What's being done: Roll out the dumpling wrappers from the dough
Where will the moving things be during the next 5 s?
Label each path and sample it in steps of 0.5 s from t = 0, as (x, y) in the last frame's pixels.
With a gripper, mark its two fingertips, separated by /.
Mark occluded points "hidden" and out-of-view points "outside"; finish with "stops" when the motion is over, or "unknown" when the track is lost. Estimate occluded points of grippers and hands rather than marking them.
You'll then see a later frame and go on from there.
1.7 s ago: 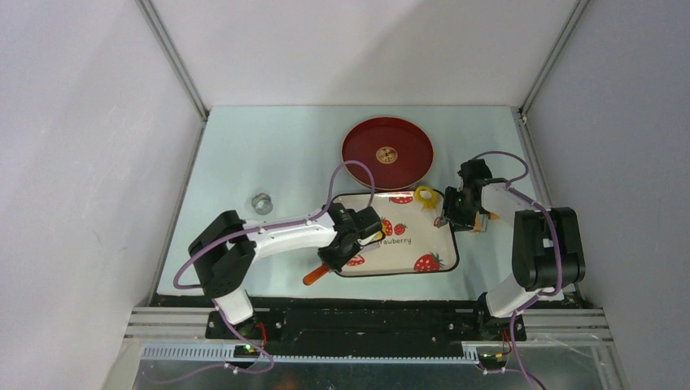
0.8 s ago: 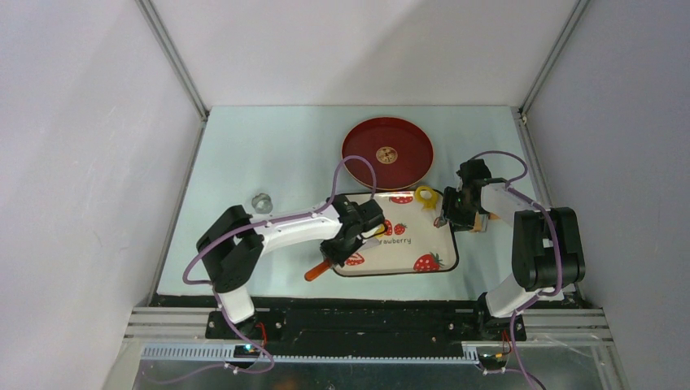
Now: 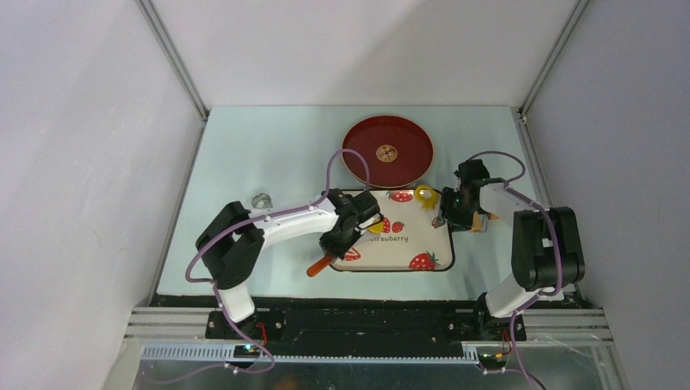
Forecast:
metal spatula with orange handle: (343, 249) (345, 246) (347, 244) (350, 240) (357, 227) (361, 200) (370, 163) (371, 155) (373, 158) stops
round yellow dough wrapper: (375, 225) (376, 224) (376, 223) (378, 221) (382, 204) (384, 173) (389, 136) (389, 128) (390, 133) (391, 140) (391, 142)
robot's left gripper: (331, 258)/(331, 258) (332, 255)/(332, 256) (333, 256)/(334, 256) (338, 251)/(338, 252) (347, 241)/(347, 242) (350, 215)/(350, 215) (361, 177)/(361, 177) (363, 169)/(363, 170) (365, 170)/(366, 170) (363, 176)/(364, 176) (363, 176)/(364, 176)
robot's right gripper: (436, 226)/(449, 230) (435, 226)/(448, 230) (435, 226)/(448, 230) (434, 226)/(448, 230) (430, 223)/(448, 228) (423, 193)/(437, 197) (399, 160)/(399, 160) (383, 143)/(383, 143) (381, 142)/(381, 142) (380, 155)/(380, 155) (382, 158)/(382, 158)

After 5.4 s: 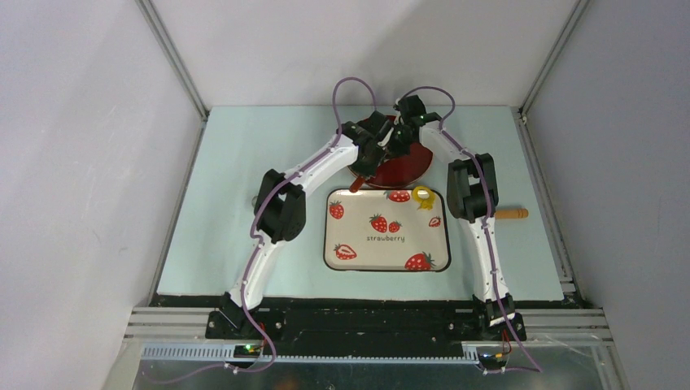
metal spatula with orange handle: (376, 162) (376, 161) (367, 163) (351, 170) (308, 194) (274, 212) stops
robot's left gripper: (365, 177)/(366, 177) (365, 177)/(365, 177) (363, 176)/(363, 176) (348, 177)/(348, 177) (321, 177)/(322, 177) (298, 206)/(298, 206) (299, 210)/(300, 210) (274, 198)/(297, 190) (262, 188)/(285, 180) (231, 206)/(260, 200) (223, 200)/(252, 192)
robot's right gripper: (383, 158)/(383, 158) (385, 158)/(385, 158) (386, 159)/(386, 159) (386, 164)/(386, 164) (393, 170)/(393, 170) (409, 188)/(409, 188) (413, 196)/(426, 201) (423, 198)/(446, 207) (433, 200)/(456, 209) (455, 214)/(484, 218) (457, 200)/(487, 203)

